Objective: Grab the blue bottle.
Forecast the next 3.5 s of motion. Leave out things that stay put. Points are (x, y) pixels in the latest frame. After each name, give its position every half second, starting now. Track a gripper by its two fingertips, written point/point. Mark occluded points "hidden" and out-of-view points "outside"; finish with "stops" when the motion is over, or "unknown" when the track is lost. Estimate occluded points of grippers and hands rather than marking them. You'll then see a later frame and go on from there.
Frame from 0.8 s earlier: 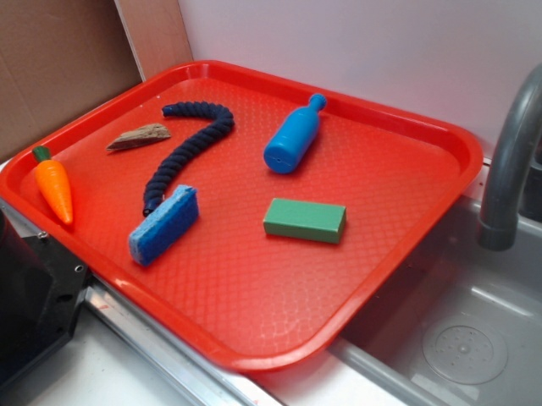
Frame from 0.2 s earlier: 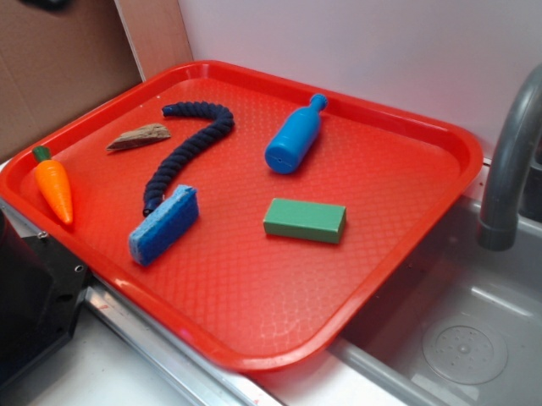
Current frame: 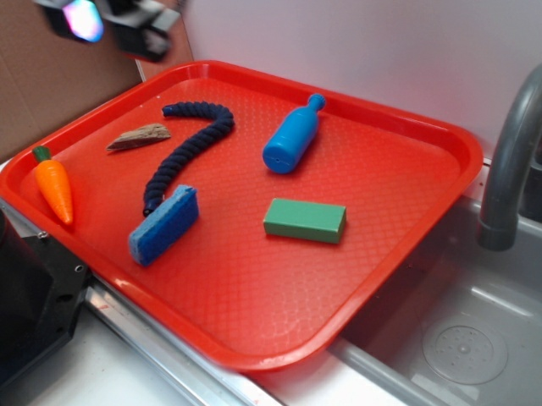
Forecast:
blue plastic bottle: (293, 137) (293, 137) (284, 130) (262, 113) (240, 96) (145, 16) (89, 1) hidden
robot's right gripper: (89, 41)/(145, 56) (225, 98)/(285, 104) (268, 131)/(325, 138) (263, 146)/(308, 153) (221, 109)/(265, 114) (136, 29)/(174, 36) outside outside

